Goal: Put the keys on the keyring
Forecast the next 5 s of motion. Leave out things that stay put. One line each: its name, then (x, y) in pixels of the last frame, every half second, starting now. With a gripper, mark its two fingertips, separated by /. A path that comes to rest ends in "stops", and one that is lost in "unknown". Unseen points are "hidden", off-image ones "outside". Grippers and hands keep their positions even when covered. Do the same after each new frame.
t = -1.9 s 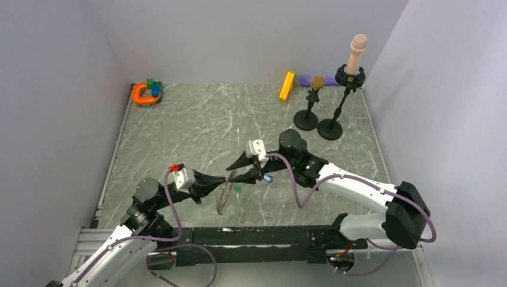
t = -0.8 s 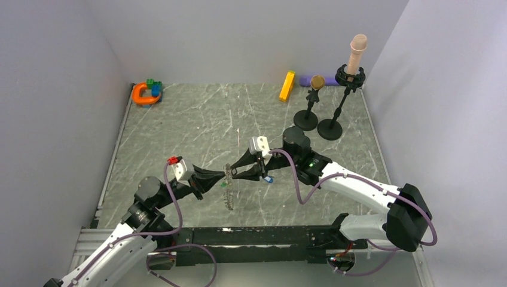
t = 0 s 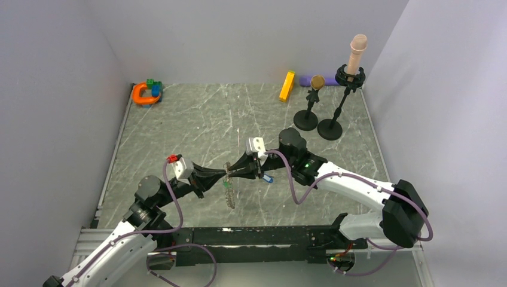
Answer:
robot's right gripper: (228, 175)/(227, 171) (227, 173)/(227, 173) (227, 174)/(227, 174) (228, 173)/(228, 173) (228, 172)/(228, 172) (228, 173)/(228, 173) (228, 173)/(228, 173) (228, 173)/(228, 173) (228, 176)/(227, 170) (241, 158)/(240, 132) (276, 175)/(280, 158)

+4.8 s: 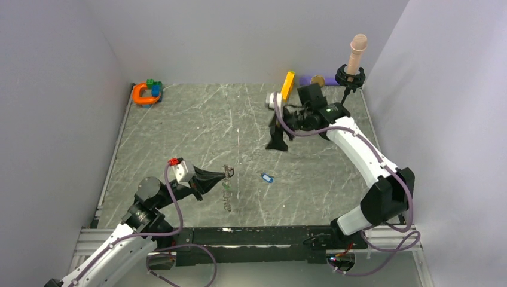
large metal keyring: (227, 188) (223, 186) (222, 183) (222, 181) (221, 181) stops
key with green tag: (226, 186) (221, 183) (220, 181) (219, 179) (216, 180) (212, 183) (211, 183) (214, 180) (217, 180) (212, 182) (212, 182)
key with black tag: (231, 172) (225, 169) (222, 167) (219, 166) stops
robot's left gripper: (224, 174)/(224, 174) (220, 173)/(220, 173) (216, 171)/(216, 171) (216, 169)/(216, 169) stops
robot's right gripper: (266, 149)/(269, 129) (277, 178)/(285, 162) (259, 177)/(269, 160) (259, 180)/(268, 165) (259, 179)/(267, 166) (261, 185)/(266, 172) (259, 180)/(263, 172) (260, 177)/(263, 171) stops

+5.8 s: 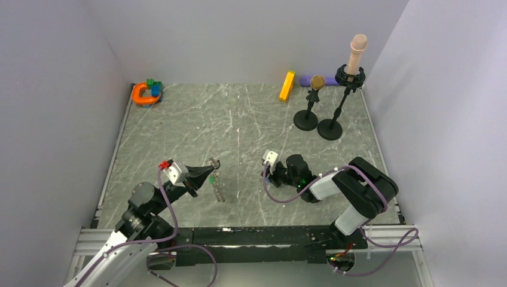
large metal keyring: (217, 180) (216, 180) (218, 180) (229, 188) (234, 192) (242, 195) (241, 189) stops
key with green tag: (212, 180) (211, 180) (216, 179) (227, 188) (229, 191) (247, 196) (242, 188) (238, 187) (237, 189) (236, 190) (246, 184)
key with blue tag: (267, 179) (267, 179) (259, 170) (249, 163) (259, 160) (261, 178) (254, 179) (252, 177) stops
key with black tag: (217, 164) (216, 164) (218, 165) (228, 172) (236, 176) (251, 180) (253, 175) (246, 171) stops
robot's left gripper: (213, 166)/(213, 166) (213, 166)/(213, 166) (213, 167)/(213, 167) (222, 176)/(222, 176) (234, 179)/(234, 179) (241, 178)/(241, 178) stops
robot's right gripper: (261, 173)/(261, 173) (260, 172)/(260, 172) (254, 163)/(254, 163) (251, 158)/(251, 158) (258, 150)/(258, 150) (258, 175)/(258, 175) (252, 172)/(252, 172) (250, 173)/(250, 173) stops

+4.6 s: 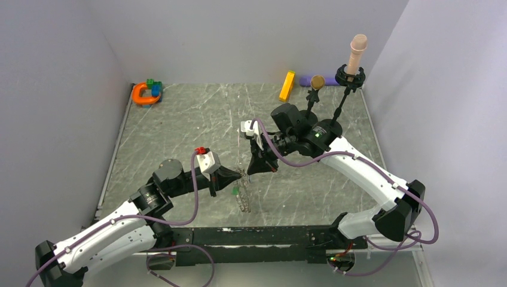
key with green tag: (235, 190) (246, 185) (243, 189) stops

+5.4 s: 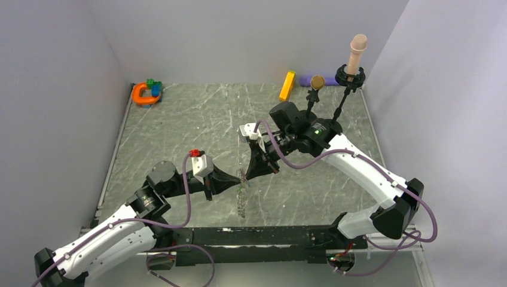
large metal keyring: (242, 193) (241, 195) (238, 195) (236, 193) (236, 181) (236, 178) (237, 176) (233, 176) stops
key with green tag: (242, 191) (245, 191) (245, 192) (238, 192) (228, 180) (234, 178) (241, 175) (229, 175) stops
key with blue tag: (247, 184) (247, 184) (249, 184) (251, 179) (248, 169) (240, 170) (238, 169) stops
key with black tag: (246, 180) (249, 180) (245, 180) (241, 178) (240, 166) hidden hidden hidden hidden hidden hidden
robot's left gripper: (240, 180)/(240, 180) (240, 181)/(240, 181) (239, 180)/(239, 180) (235, 179)/(235, 179) (235, 168)/(235, 168) (233, 165)/(233, 165) stops
robot's right gripper: (246, 178)/(246, 178) (246, 178)/(246, 178) (246, 179)/(246, 179) (251, 175)/(251, 175) (246, 168)/(246, 168) (240, 165)/(240, 165) stops

